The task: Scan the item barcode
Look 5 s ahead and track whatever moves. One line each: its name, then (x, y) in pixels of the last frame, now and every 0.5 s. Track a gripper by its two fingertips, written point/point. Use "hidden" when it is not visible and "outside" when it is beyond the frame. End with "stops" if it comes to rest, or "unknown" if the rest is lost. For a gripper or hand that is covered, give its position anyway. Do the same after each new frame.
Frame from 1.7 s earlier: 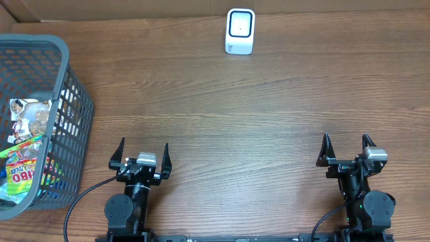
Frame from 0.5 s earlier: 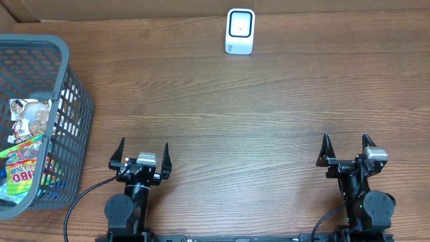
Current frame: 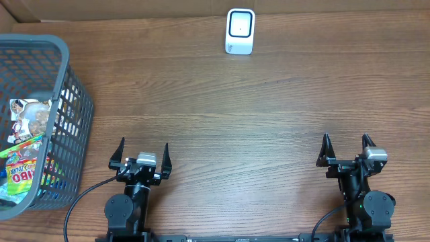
beige and brown snack pouch: (39, 121) (39, 121) (39, 121) (39, 121) (39, 121) (39, 121) (39, 121) (40, 120) (40, 120) (42, 118) (44, 113)
robot's left gripper: (124, 140)/(162, 144) (124, 140)/(162, 144) (125, 140)/(163, 144) (115, 122)/(156, 128) (102, 71)/(148, 81) (130, 58)/(169, 67) (52, 93)/(83, 66) (14, 107)/(36, 71) (24, 138)/(37, 106) (49, 131)/(62, 109) (52, 115)/(52, 115)
robot's right gripper: (325, 135)/(362, 135) (325, 135)/(362, 135) (324, 135)/(361, 134) (337, 128)/(380, 126) (334, 103)/(378, 98) (291, 72)/(316, 54) (279, 58)/(297, 56) (280, 56)/(299, 56) (279, 59)/(297, 61) stops

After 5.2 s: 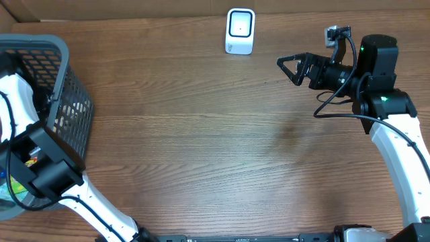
beige and brown snack pouch: (46, 111) (13, 74) (157, 61) (198, 113) stops
green Haribo candy bag: (28, 165) (28, 165) (28, 165) (28, 165) (28, 165) (28, 165) (28, 165) (29, 164) (30, 162) (34, 158) (36, 155)
robot's left gripper: (49, 116)/(49, 116) outside (160, 71)/(161, 71) (189, 113)/(199, 114) (163, 77)/(194, 75) (4, 135)/(28, 102) (6, 173)/(19, 136) (27, 183)/(40, 153) (39, 165)/(39, 165) (15, 107)/(15, 106) outside/(19, 97)

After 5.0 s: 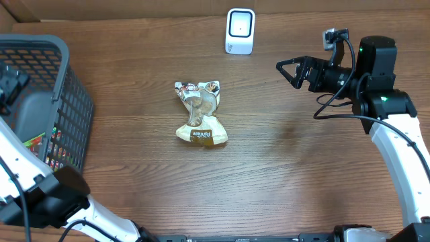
green Haribo candy bag: (36, 155) (36, 155) (38, 153) (34, 137) (48, 122) (47, 131) (47, 131) (47, 131) (46, 132) stops
robot's left gripper: outside/(19, 92) (15, 166)/(34, 135) (41, 158)/(44, 154) (14, 128)/(15, 128) (33, 60)/(33, 59) outside/(30, 50) outside/(8, 98) (29, 151)/(51, 123) (39, 150)/(59, 125) (47, 141)/(55, 131) (55, 136)/(55, 136)

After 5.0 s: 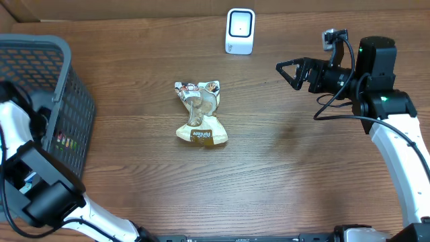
beige and brown snack pouch: (200, 114) (200, 114) (200, 114) (202, 111) (210, 104) stops
green Haribo candy bag: (43, 130) (36, 77) (133, 78) (179, 120) (178, 127) stops
blue cookie packet: hidden (32, 176) (32, 176) (32, 176) (32, 176) (32, 176) (32, 176) (32, 176) (34, 171) (36, 166) (16, 99)
robot's left gripper: (53, 133)/(53, 133) (20, 72)/(21, 71) (151, 85)/(152, 85) (175, 123)/(185, 122) (162, 98)/(181, 95) (46, 114)/(67, 94) (12, 161)/(22, 136) (28, 187)/(40, 157) (44, 193)/(55, 168) (51, 174)/(51, 173) (20, 95)/(21, 95)

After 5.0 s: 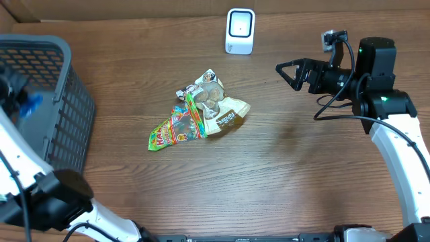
blue cookie packet: (16, 99) (124, 46) (149, 113) (144, 143) (143, 149) stops
light teal packet: hidden (19, 191) (19, 191) (19, 191) (19, 191) (19, 191) hidden (19, 190) (20, 185) (22, 180) (23, 176)
robot's left gripper: (20, 95)/(21, 95) (126, 64)/(127, 64) (149, 128)/(156, 127) (139, 120)/(161, 116) (29, 119)/(62, 93) outside/(9, 112) outside/(10, 145) (15, 204)/(26, 171) (19, 206)/(30, 177) (26, 194)/(28, 188) (36, 155)/(37, 151)

